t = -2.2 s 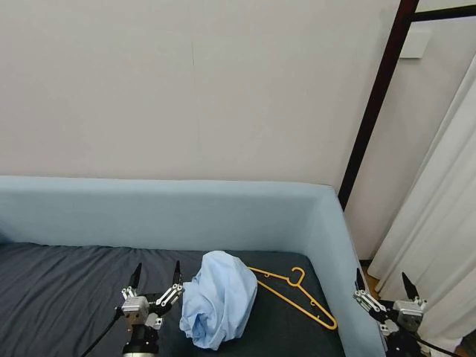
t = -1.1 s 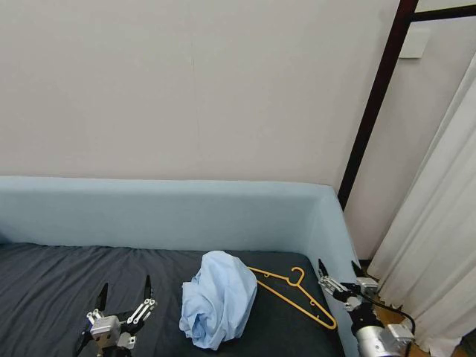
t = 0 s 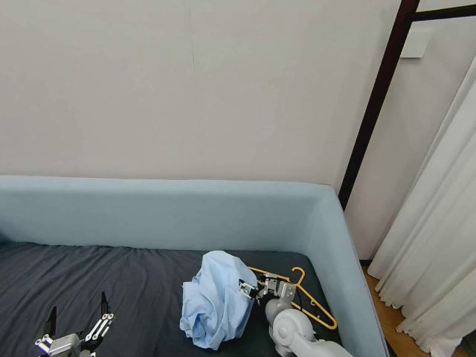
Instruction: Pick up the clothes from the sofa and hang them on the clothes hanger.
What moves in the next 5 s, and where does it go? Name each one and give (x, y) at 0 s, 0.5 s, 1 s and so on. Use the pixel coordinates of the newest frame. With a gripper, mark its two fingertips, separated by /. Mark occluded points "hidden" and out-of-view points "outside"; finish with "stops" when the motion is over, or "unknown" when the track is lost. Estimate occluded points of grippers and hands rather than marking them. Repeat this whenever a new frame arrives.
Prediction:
light blue shirt: (219, 300) (219, 300) (218, 299) (219, 291) (233, 266) (247, 240) (260, 214) (267, 249) (247, 294) (235, 304) (234, 305)
robot's left gripper: (56, 310)/(101, 295) (57, 311)/(102, 296) (53, 314)/(98, 298) (50, 315)/(95, 297) (40, 314)/(87, 294) (33, 314)/(81, 293) (37, 313)/(84, 293) (43, 311)/(89, 292) (30, 316)/(78, 295) (9, 328)/(61, 303) (17, 324)/(67, 299)
robot's right gripper: (262, 286)/(241, 280) (256, 303)/(241, 298) (246, 301)/(243, 300) (242, 276)/(241, 276) (238, 187)/(238, 187) (248, 94)/(248, 94) (275, 133)/(275, 132) (272, 157)/(272, 157) (209, 242)/(209, 242) (195, 282)/(188, 283) (250, 283)/(230, 289)

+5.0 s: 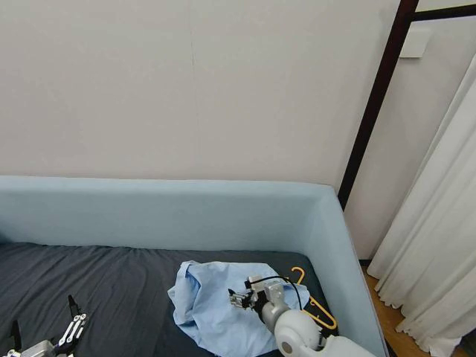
light blue shirt: (234, 305) (234, 305) (234, 305) (234, 305) (227, 303) (241, 259) (245, 268) (245, 295) (245, 311) stops
robot's left gripper: (17, 324)/(67, 299) (31, 312)/(79, 290) (24, 318)/(72, 294) (25, 316)/(73, 293) (22, 313)/(71, 290) (27, 308)/(75, 286) (37, 302)/(83, 280) (30, 304)/(76, 282) (19, 310)/(66, 287) (25, 309)/(72, 286) (32, 312)/(77, 290)
robot's right gripper: (250, 283)/(230, 289) (281, 309)/(259, 322) (290, 326)/(273, 335) (284, 332)/(279, 335) (259, 294)/(259, 294) (277, 180)/(277, 180) (304, 87)/(304, 87) (229, 205)/(229, 205) (196, 281)/(195, 281) (221, 292)/(208, 295) (253, 305)/(230, 316)

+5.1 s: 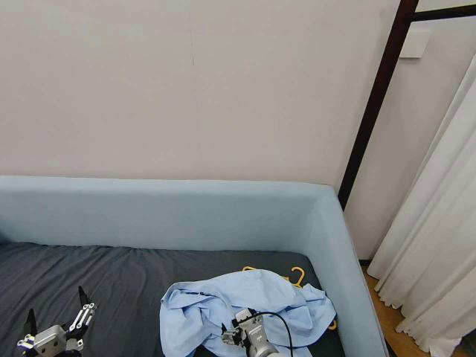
light blue shirt: (242, 312) (242, 312) (242, 312) (242, 312) (240, 311) (238, 310) (237, 310) (238, 310) (238, 311) (231, 297) (214, 259)
robot's left gripper: (33, 311)/(78, 289) (26, 313)/(72, 290) (31, 312)/(76, 290) (28, 314)/(73, 291) (80, 297)/(116, 286) (135, 287)/(160, 291) (149, 306)/(172, 304) (167, 307)/(182, 305) (175, 307)/(178, 307) (168, 299)/(168, 299) (139, 206)/(139, 206)
robot's right gripper: (248, 309)/(225, 323) (247, 310)/(230, 318) (242, 325)/(236, 328) (240, 327)/(240, 327) (238, 278)/(238, 278) (237, 260)/(237, 260) (237, 265)/(237, 265) (240, 268)/(240, 268) (241, 270)/(241, 270) (242, 264)/(242, 264) (254, 202)/(254, 202)

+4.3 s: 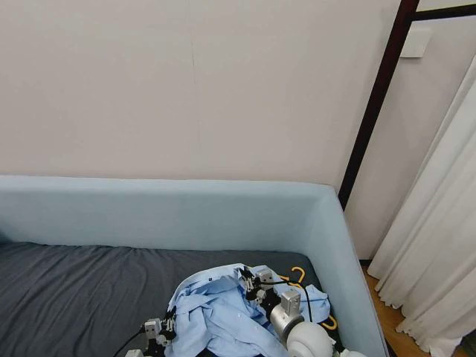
light blue shirt: (238, 312) (221, 274) (203, 238) (189, 216) (199, 223) (197, 231) (182, 247) (165, 312) stops
robot's left gripper: (173, 308)/(174, 308) (153, 250)/(153, 250) (124, 155)/(124, 155) (115, 139)/(115, 139) (112, 144)/(112, 145) (104, 131)/(104, 131) (89, 122)/(89, 122) (118, 223)/(119, 223) (108, 232)/(108, 232) (106, 230)/(107, 230) (109, 227)/(109, 227)
robot's right gripper: (241, 270)/(241, 270) (244, 233)/(243, 233) (279, 153)/(279, 153) (290, 161)/(290, 161) (291, 142)/(291, 142) (288, 132)/(288, 132) (291, 154)/(291, 154) (279, 252)/(279, 252) (291, 277)/(280, 281) (313, 287)/(295, 297) (315, 287)/(300, 295)

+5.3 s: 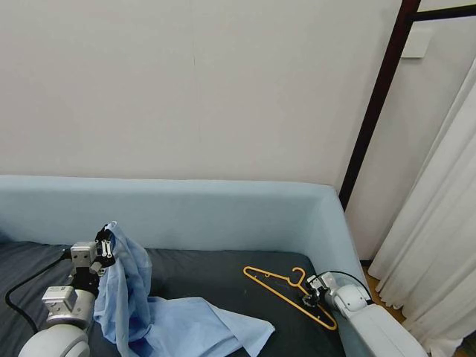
light blue shirt: (165, 313) (165, 312) (165, 310) (165, 308) (166, 307) (168, 308) (170, 306) (170, 296) (169, 278) (171, 262) (174, 280)
yellow clothes hanger: (293, 293) (292, 293) (260, 274) (201, 289) (176, 286) (156, 287) (173, 280) (190, 254) (193, 222) (182, 205) (181, 254)
robot's left gripper: (107, 227)/(107, 227) (109, 225)/(109, 225) (108, 218)/(108, 218) (110, 209)/(110, 209) (111, 208)/(111, 208) (112, 211)/(112, 211) (114, 212)/(114, 212) (110, 212)/(110, 212) (106, 194)/(106, 194) (100, 191)/(100, 191) (106, 211)/(106, 211)
robot's right gripper: (312, 293)/(302, 298) (308, 294)/(307, 295) (283, 273)/(282, 273) (238, 289)/(237, 290) (205, 283)/(204, 285) (190, 291)/(189, 293) (198, 283)/(197, 284) (217, 261)/(216, 262) (220, 218)/(218, 219) (209, 208)/(208, 209) (209, 254)/(208, 255)

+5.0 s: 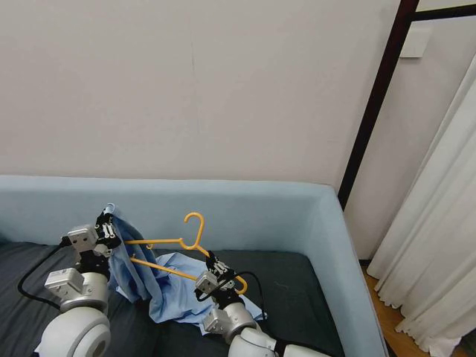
light blue shirt: (174, 280) (172, 280) (170, 276) (177, 277) (170, 277) (170, 277) (147, 272) (145, 266) (150, 258) (156, 249) (161, 239)
yellow clothes hanger: (181, 254) (171, 255) (165, 243) (182, 238) (173, 242) (175, 243) (155, 230) (157, 222) (163, 203) (170, 180) (177, 158)
robot's left gripper: (106, 211)/(106, 211) (99, 208)/(100, 208) (119, 216)/(119, 216) (106, 217)/(106, 217) (133, 221)/(133, 221) (132, 220)/(132, 220) (144, 233)/(144, 233) (148, 243)/(149, 243) (140, 235)/(148, 235) (116, 207)/(147, 213) (104, 152)/(145, 165)
robot's right gripper: (209, 254)/(208, 255) (202, 254)/(201, 255) (189, 244)/(188, 245) (211, 239)/(210, 240) (200, 242)/(199, 243) (206, 240)/(205, 241) (188, 227)/(187, 228) (191, 222)/(190, 223) (194, 207)/(193, 208) (206, 166)/(205, 167) (211, 163)/(210, 164)

